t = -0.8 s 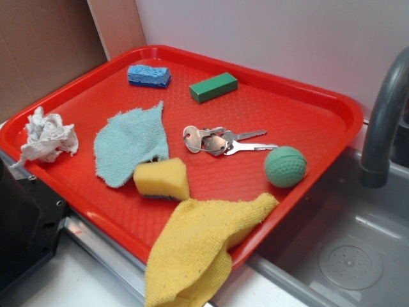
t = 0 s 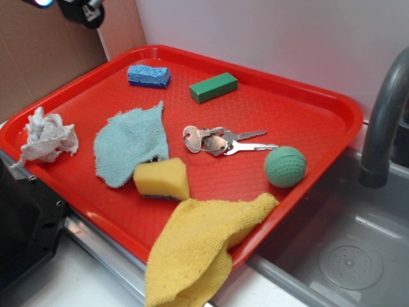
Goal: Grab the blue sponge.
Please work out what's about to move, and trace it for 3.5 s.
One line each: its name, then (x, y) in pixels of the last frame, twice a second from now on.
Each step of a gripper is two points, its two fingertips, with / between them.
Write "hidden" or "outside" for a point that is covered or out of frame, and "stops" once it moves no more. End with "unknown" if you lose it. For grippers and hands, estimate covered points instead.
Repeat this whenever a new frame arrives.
blue sponge: (149, 76) (149, 76) (149, 76) (149, 76) (149, 76) (147, 78) (127, 72) (88, 11)
robot's right gripper: (49, 7)/(90, 23) (90, 22)/(117, 40) (90, 22)/(117, 40) (148, 41)/(154, 62) (172, 50)/(169, 74) (160, 72)/(155, 94) (135, 65)/(133, 83) outside/(99, 3)

